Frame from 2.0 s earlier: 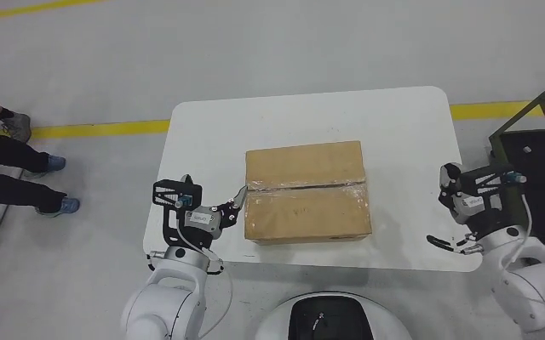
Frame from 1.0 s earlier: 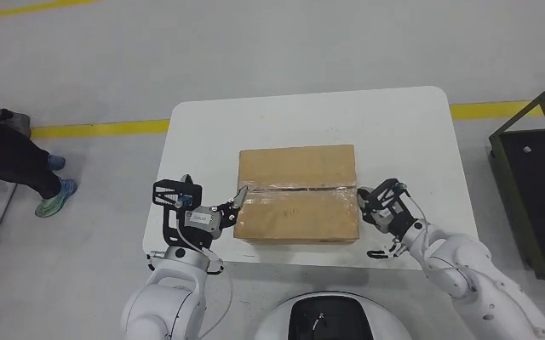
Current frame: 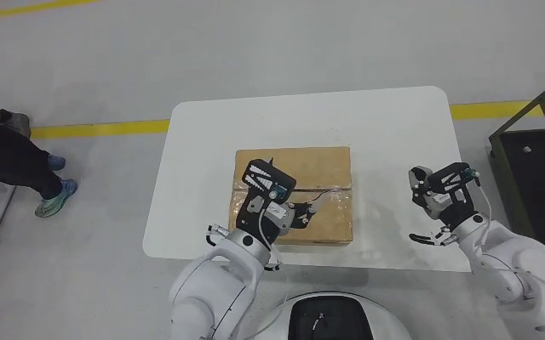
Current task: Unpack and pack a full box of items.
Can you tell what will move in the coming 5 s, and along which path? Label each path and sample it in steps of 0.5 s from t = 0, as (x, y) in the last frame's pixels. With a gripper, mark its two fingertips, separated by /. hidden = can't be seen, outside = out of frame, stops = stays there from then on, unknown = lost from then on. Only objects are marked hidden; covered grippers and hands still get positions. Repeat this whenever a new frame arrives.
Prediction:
clear packing tape strip: (292, 190) (292, 190) (292, 190) (292, 190) (292, 190) (292, 190) (288, 190) (274, 188) (243, 183) (205, 179) hidden
robot's left gripper: (265, 159)/(329, 197) (268, 160)/(332, 198) (320, 179)/(371, 223) (314, 178)/(361, 218) (314, 178)/(352, 208) (313, 179)/(348, 207) (319, 184)/(331, 193) (305, 180)/(306, 180) (244, 160)/(244, 160) (171, 162)/(172, 162) (142, 169)/(143, 169)

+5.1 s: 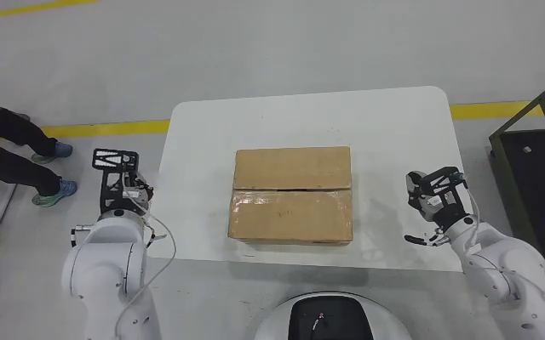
brown cardboard box: (292, 195) (292, 195) (292, 195) (292, 195) (292, 195) (292, 195) (292, 195) (292, 194) (292, 186) stops
robot's left gripper: (137, 172)/(137, 172) (102, 182)/(149, 181) (60, 190)/(132, 178) (169, 160)/(231, 177) (270, 169)/(315, 206) (266, 162)/(303, 199) (274, 164)/(296, 187) (257, 128)/(293, 165) (254, 84)/(292, 124) (266, 84)/(298, 125) (273, 85)/(305, 125)
robot's right gripper: (407, 175)/(407, 175) (407, 176)/(407, 176) (405, 176)/(405, 176) (403, 176)/(404, 176) (410, 177)/(410, 177) (415, 177)/(416, 176) (417, 177)/(417, 177) (417, 176)/(417, 176) (424, 175)/(425, 175) (432, 177)/(432, 177) (431, 177)/(432, 177)

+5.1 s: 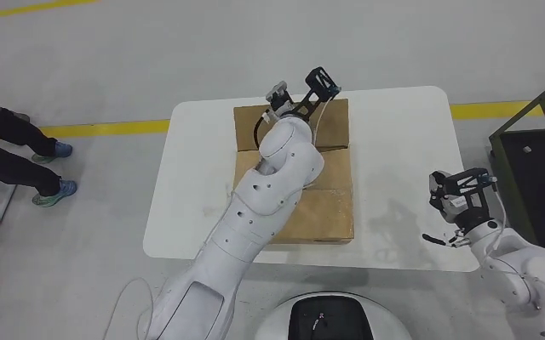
robot's left gripper: (273, 84)/(308, 123) (248, 114)/(300, 145) (237, 166)/(300, 186) (234, 170)/(298, 189) stops
robot's right gripper: (431, 175)/(431, 175) (411, 163)/(412, 162) (385, 152)/(386, 152) (380, 146)/(380, 146) (322, 124)/(322, 124) (311, 119)/(312, 119) (348, 167)/(348, 167) (351, 178)/(352, 178) (345, 189)/(353, 180) (339, 198)/(344, 190) (333, 223)/(335, 212)

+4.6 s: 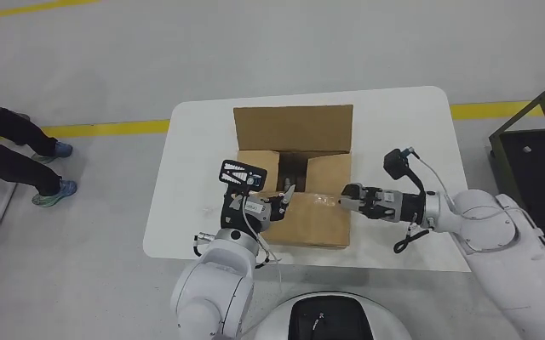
brown cardboard box: (291, 185) (291, 187) (288, 169) (289, 167) (290, 169) (291, 172) (292, 176) (293, 180) (293, 181) (292, 181) (288, 182)
robot's left gripper: (234, 170)/(298, 189) (234, 170)/(298, 189) (233, 169)/(298, 188) (242, 153)/(308, 175) (247, 162)/(308, 185) (254, 174)/(312, 202) (252, 188)/(312, 218) (241, 181)/(304, 208) (245, 181)/(307, 209) (245, 181)/(307, 209) (255, 179)/(314, 209)
robot's right gripper: (338, 203)/(342, 195) (330, 227)/(332, 216) (333, 193)/(333, 193) (334, 196)/(334, 195) (334, 204)/(337, 196) (365, 187)/(382, 151) (328, 197)/(331, 190) (322, 231)/(322, 230) (343, 178)/(344, 178) (361, 178)/(362, 178) (344, 190)/(344, 190)

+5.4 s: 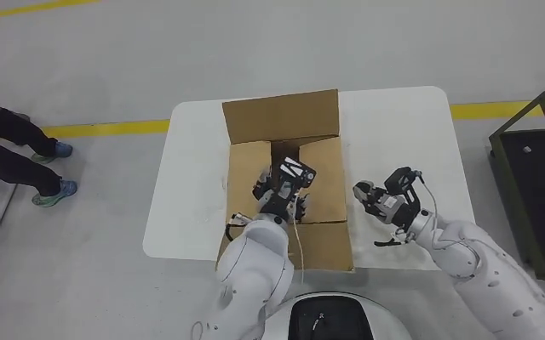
brown cardboard box: (285, 182) (283, 182) (280, 183) (287, 183) (308, 182) (320, 182) (319, 182) (319, 182) (317, 182) (305, 183) (304, 183)
robot's left gripper: (260, 168)/(311, 199) (243, 169)/(287, 195) (246, 171)/(267, 183) (256, 174)/(257, 174) (269, 173)/(270, 173) (211, 165)/(264, 176) (187, 174)/(244, 183) (180, 172)/(239, 180) (216, 151)/(283, 171) (303, 170)/(364, 207) (305, 177)/(364, 210)
robot's right gripper: (353, 187)/(353, 187) (356, 189)/(356, 189) (355, 188)/(356, 188) (363, 177)/(363, 176) (362, 166)/(362, 166) (349, 176)/(349, 176) (349, 178)/(349, 178) (369, 157)/(369, 157) (388, 177)/(388, 177) (364, 193)/(364, 193) (379, 177)/(380, 176)

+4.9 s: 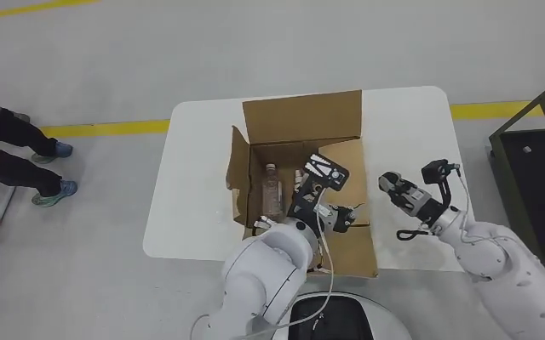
robot's left gripper: (307, 173)/(367, 210) (309, 184)/(361, 194) (302, 195)/(345, 194) (317, 195)/(358, 194) (337, 184)/(382, 188) (386, 191)/(445, 217) (392, 203)/(450, 232) (377, 191)/(436, 217) (301, 181)/(356, 203) (286, 181)/(337, 203) (267, 177)/(317, 192)
robot's right gripper: (379, 178)/(379, 178) (369, 183)/(370, 183) (365, 188)/(365, 188) (361, 188)/(361, 188) (361, 186)/(362, 186) (400, 157)/(404, 158) (412, 159)/(410, 163) (401, 168)/(400, 168) (408, 170)/(408, 170) (406, 168)/(406, 168) (404, 164)/(404, 164)

